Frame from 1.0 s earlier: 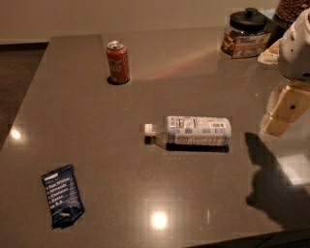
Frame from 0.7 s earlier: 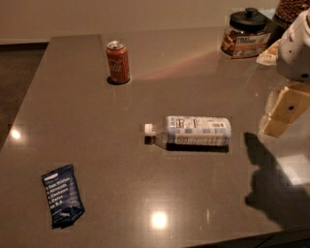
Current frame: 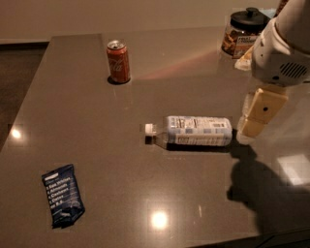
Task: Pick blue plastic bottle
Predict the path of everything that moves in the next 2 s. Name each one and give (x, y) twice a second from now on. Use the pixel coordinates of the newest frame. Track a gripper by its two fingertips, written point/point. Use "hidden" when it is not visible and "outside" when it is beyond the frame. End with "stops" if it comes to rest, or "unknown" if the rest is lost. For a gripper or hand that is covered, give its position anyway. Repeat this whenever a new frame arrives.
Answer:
robot gripper: (244, 140)/(237, 66) (222, 145)/(215, 80) (207, 155)/(201, 96) (201, 151)/(196, 108) (194, 147)/(191, 119)

